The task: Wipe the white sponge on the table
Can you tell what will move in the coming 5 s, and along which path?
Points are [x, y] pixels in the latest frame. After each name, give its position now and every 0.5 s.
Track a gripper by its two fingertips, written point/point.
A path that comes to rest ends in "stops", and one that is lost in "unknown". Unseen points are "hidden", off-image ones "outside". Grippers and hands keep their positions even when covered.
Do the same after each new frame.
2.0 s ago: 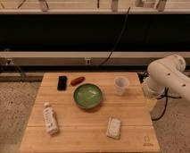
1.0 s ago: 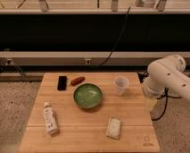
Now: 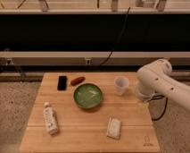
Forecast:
robot's right gripper: [141, 113]/[134, 92] [138, 117]/[129, 96] [132, 122]/[121, 102] [127, 127]/[114, 108] [123, 131]/[109, 112] [122, 133]/[108, 115] [121, 134]/[107, 116] [121, 134]/[107, 117] [121, 135]/[107, 117] stops

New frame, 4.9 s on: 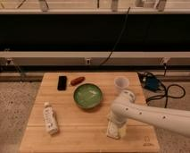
white sponge: [114, 128] [114, 128] [114, 130] [114, 130] [114, 130] [116, 128] [116, 126] [115, 124] [113, 123] [113, 122] [114, 121]
robot's right gripper: [121, 136]/[107, 118] [121, 136]/[108, 119] [121, 136]/[109, 120] [119, 133]/[111, 122] [116, 127]/[115, 125] [119, 123]/[118, 122] [117, 122]/[116, 121] [116, 120]/[115, 118] [114, 119]/[113, 118] [115, 118]/[114, 117] [116, 116]/[115, 115]

